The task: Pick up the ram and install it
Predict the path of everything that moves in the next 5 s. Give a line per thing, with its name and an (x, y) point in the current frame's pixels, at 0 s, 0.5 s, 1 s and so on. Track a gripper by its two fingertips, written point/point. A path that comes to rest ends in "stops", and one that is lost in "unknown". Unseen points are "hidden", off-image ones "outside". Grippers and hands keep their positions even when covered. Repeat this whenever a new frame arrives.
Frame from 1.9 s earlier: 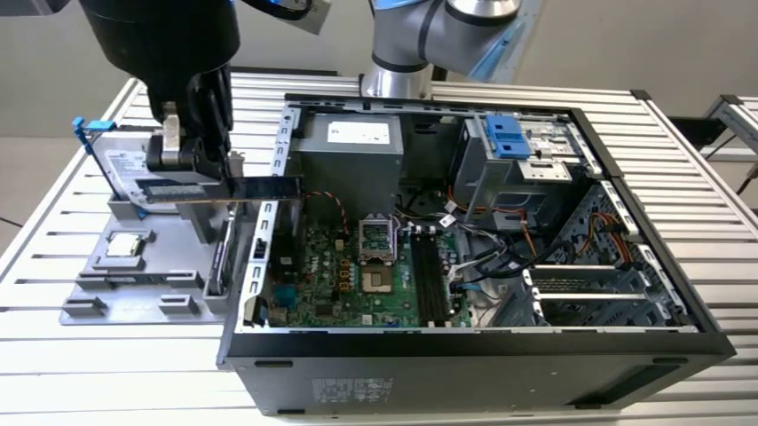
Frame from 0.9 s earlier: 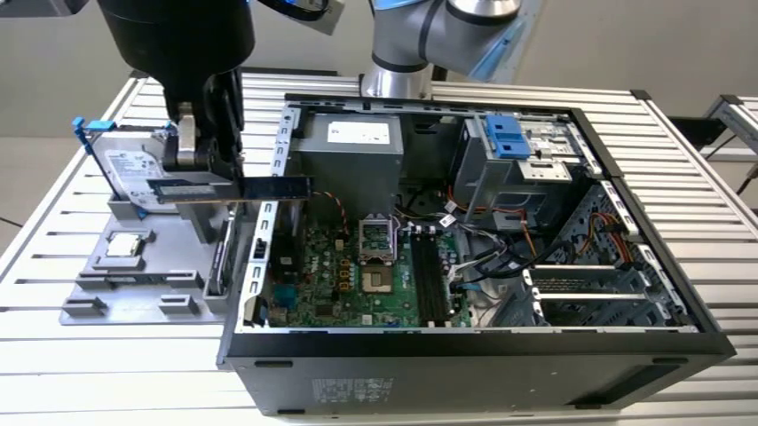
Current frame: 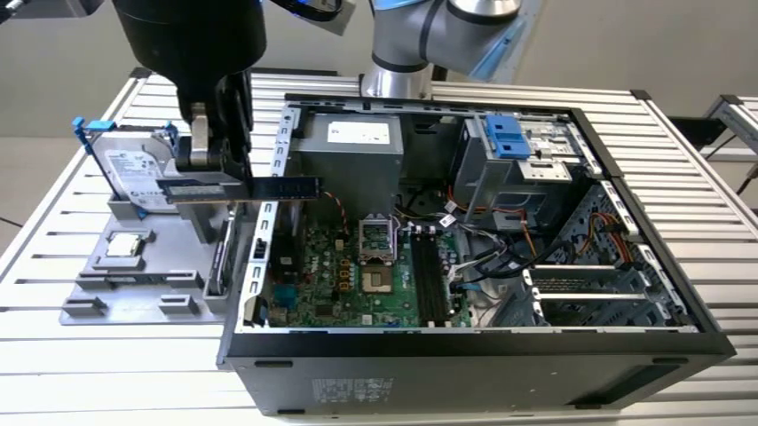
blue RAM stick: (239, 189) (244, 189) (249, 189) (254, 189) (260, 189) (271, 190) (282, 191) (291, 191) (300, 191) (308, 191) (316, 191)
gripper: (243, 190)/(243, 190) (248, 190)/(248, 190) (252, 190)/(252, 190) (256, 190)/(256, 190) (260, 190)/(260, 190) (276, 191)/(276, 191) (284, 191)/(284, 191) (291, 191)/(291, 191) (300, 191)/(300, 191) (308, 191)/(308, 191) (316, 191)/(316, 191)

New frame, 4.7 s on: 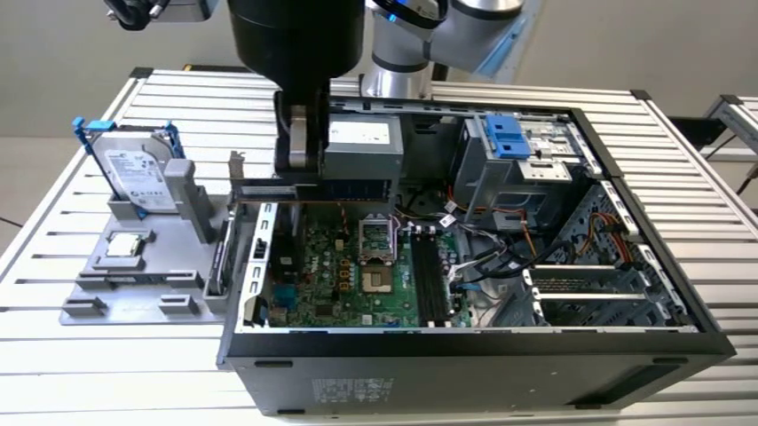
blue RAM stick: (311, 191) (319, 191) (326, 191) (332, 191) (339, 191) (347, 191) (357, 191) (367, 191) (378, 191) (388, 191) (397, 191)
gripper: (311, 191)/(311, 191) (319, 191)/(319, 191) (326, 191)/(326, 191) (332, 191)/(332, 191) (339, 191)/(339, 191) (346, 191)/(346, 191) (356, 192)/(356, 192) (368, 192)/(368, 192) (379, 192)/(379, 192) (388, 192)/(388, 192) (396, 192)/(396, 192)

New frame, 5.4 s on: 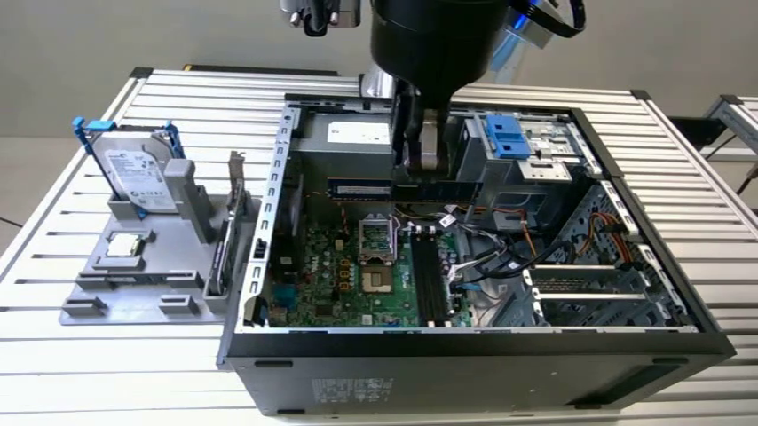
blue RAM stick: (404, 192) (412, 192) (422, 192) (433, 192) (443, 192) (453, 192) (463, 192) (473, 192) (481, 192) (487, 192) (491, 192)
gripper: (402, 192)/(402, 192) (410, 192)/(410, 192) (420, 192)/(420, 192) (429, 193)/(429, 193) (438, 193)/(438, 193) (448, 193)/(448, 193) (458, 193)/(458, 193) (467, 193)/(467, 193) (475, 193)/(475, 193) (481, 193)/(481, 193) (485, 193)/(485, 193)

